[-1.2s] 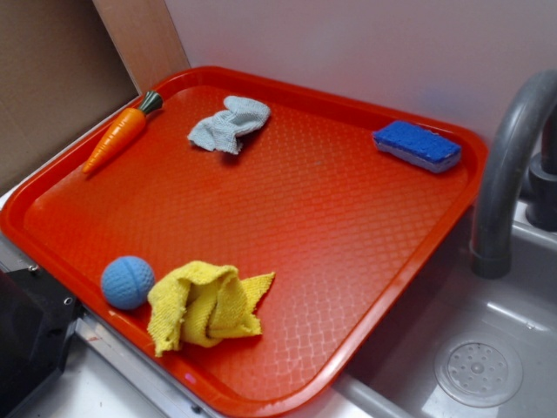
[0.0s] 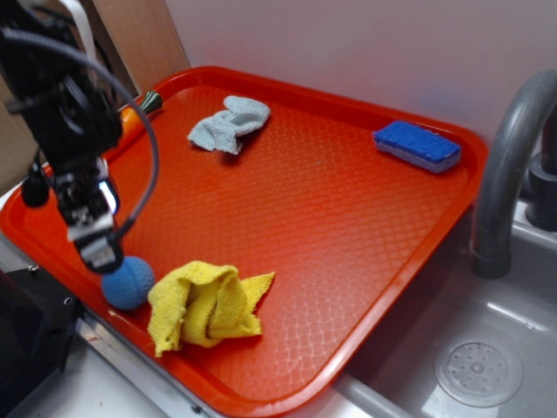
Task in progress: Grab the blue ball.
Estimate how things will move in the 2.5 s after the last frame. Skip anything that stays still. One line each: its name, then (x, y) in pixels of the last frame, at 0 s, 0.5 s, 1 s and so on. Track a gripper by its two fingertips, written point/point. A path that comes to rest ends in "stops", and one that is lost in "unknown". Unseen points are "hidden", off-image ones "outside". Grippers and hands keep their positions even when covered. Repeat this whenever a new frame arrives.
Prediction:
blue ball: (128, 282) (120, 276) (113, 270) (96, 217) (72, 134) (53, 67)
robot's right gripper: (122, 202)/(128, 239) (137, 251)/(131, 299) (141, 254)/(141, 301) (129, 244)/(134, 273) (103, 193)/(115, 220) (62, 14)/(91, 29)

